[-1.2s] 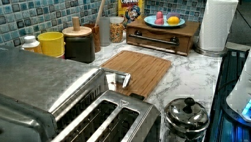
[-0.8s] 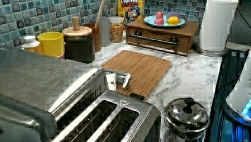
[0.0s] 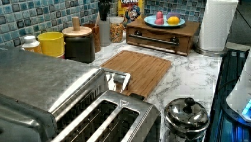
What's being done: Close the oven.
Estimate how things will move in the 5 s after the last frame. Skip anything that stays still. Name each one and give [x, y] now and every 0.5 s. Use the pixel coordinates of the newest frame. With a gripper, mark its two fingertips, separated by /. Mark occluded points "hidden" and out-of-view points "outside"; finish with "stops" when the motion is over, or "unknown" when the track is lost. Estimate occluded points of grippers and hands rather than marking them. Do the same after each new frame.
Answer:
glass oven door with metal handle: [95, 81] [95, 81] [95, 81] [95, 81] [95, 81] [95, 81] [95, 81] [95, 81] [93, 78] [90, 73] [87, 71]
black robot gripper: [103, 21]/[105, 20] [102, 38]/[105, 37] [100, 53]/[102, 51] [104, 64]/[107, 63] [99, 68]/[101, 66] [98, 70]/[101, 68] [100, 74]/[104, 71] [100, 73]/[103, 70] [97, 66]/[100, 64] [91, 58]/[94, 56] [86, 55]/[89, 54]

